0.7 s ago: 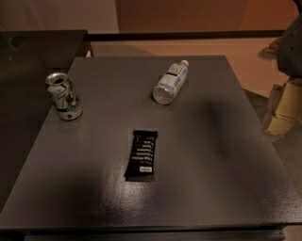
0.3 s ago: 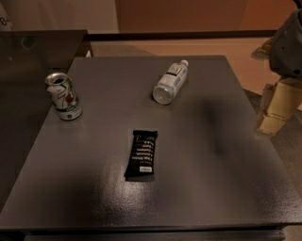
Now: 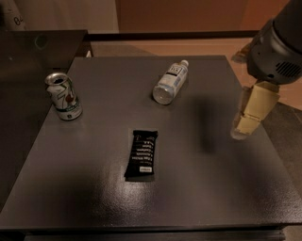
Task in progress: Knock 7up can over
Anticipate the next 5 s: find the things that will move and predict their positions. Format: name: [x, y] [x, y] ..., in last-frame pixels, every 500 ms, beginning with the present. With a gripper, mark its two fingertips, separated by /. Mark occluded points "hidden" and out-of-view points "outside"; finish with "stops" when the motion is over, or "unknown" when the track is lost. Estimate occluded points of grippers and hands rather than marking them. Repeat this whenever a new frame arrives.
7up soda can: [64, 96] [64, 96] [64, 96] [64, 96] [64, 96] [64, 96] [64, 96] [64, 96] [64, 96] [64, 96] [69, 92]
robot gripper: [237, 137]/[234, 59] [193, 129]/[198, 57] [155, 122]/[169, 56] [121, 117]/[143, 57] [96, 118]/[122, 60] [77, 121]/[105, 65] [64, 119]/[90, 65] [54, 116]/[80, 65] [50, 111]/[74, 68] [49, 104]/[66, 77] [55, 97]/[66, 82]

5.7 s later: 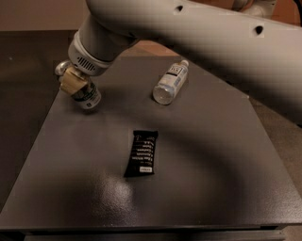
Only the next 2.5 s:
7up soda can: [78, 85] [94, 85] [107, 90] [112, 98] [107, 108] [101, 116]
robot gripper: [65, 90]/[74, 75] [84, 93]/[91, 76] [100, 101]/[105, 84] [107, 110]/[111, 92] [112, 121]/[114, 88] [113, 130]/[115, 81]

